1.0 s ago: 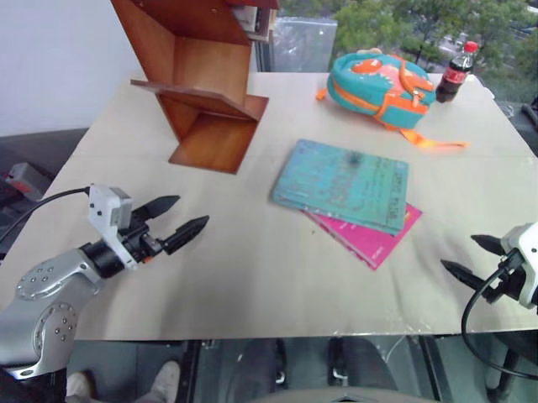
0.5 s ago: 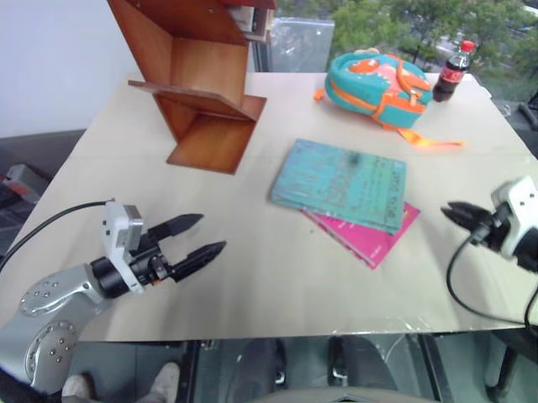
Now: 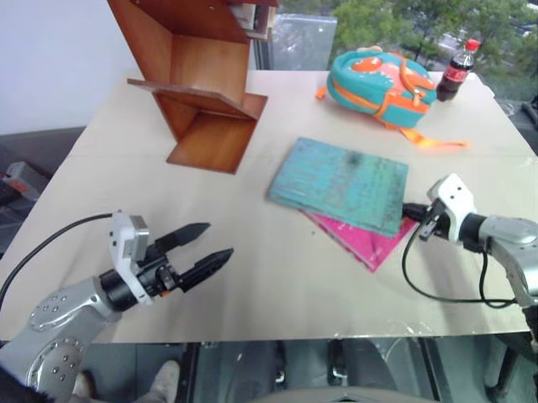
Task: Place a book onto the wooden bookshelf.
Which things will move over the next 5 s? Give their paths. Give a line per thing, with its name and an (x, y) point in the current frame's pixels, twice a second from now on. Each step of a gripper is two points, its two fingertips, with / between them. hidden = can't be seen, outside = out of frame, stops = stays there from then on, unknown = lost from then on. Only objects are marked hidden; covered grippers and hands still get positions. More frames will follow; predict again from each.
teal book: (340, 184) (329, 184) (325, 184) (326, 184) (326, 183) (308, 191) (307, 192) (302, 191) (297, 196) stops
pink book: (355, 210) (353, 208) (354, 208) (355, 207) (356, 207) (340, 212) (339, 213) (337, 214) (339, 215) stops
left gripper: (210, 224)/(234, 249) (211, 222)/(235, 245) (231, 212)/(245, 230) (276, 201)/(271, 210) (304, 182)/(296, 204) (284, 201)/(278, 215) (278, 201)/(273, 214) (270, 199)/(266, 212) (266, 198)/(261, 218) (271, 193)/(263, 219) (282, 190)/(271, 216)
right gripper: (395, 210)/(398, 207) (370, 224)/(374, 220) (361, 241)/(372, 227) (372, 262)/(399, 222) (377, 257)/(409, 220) (377, 252)/(409, 217) (375, 251)/(408, 216) (373, 251)/(405, 216) (370, 252)/(402, 216) (365, 258)/(393, 217) (353, 262)/(377, 207)

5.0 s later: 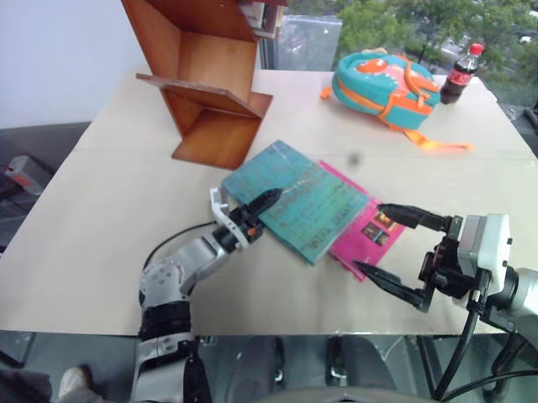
teal book: (296, 199) (284, 200) (285, 176) (313, 182) (319, 181) (322, 183) (318, 88) (231, 50) (210, 76) (193, 79) (185, 76)
pink book: (341, 216) (335, 217) (333, 207) (354, 199) (357, 199) (356, 200) (361, 201) (354, 198) (355, 197) (348, 195) (348, 195)
wooden bookshelf: (210, 73) (208, 71) (215, 68) (207, 71) (214, 69) (210, 73) (214, 69) (204, 71) (199, 68) (188, 67) (186, 67)
left gripper: (282, 190)/(271, 216) (270, 200)/(266, 207) (272, 178)/(268, 186) (298, 179)/(293, 187) (292, 175)/(285, 198) (301, 183)/(295, 192) (295, 118)/(291, 120) (212, 57)/(210, 65) (214, 71)/(212, 80) (183, 66)/(178, 97) (160, 102)/(176, 135)
right gripper: (353, 262)/(377, 207) (356, 241)/(382, 192) (361, 227)/(387, 184) (368, 230)/(398, 190) (365, 228)/(394, 188) (365, 226)/(395, 186) (383, 211)/(419, 171) (382, 187)/(413, 149) (361, 174)/(394, 128) (355, 173)/(387, 123) (370, 194)/(399, 149)

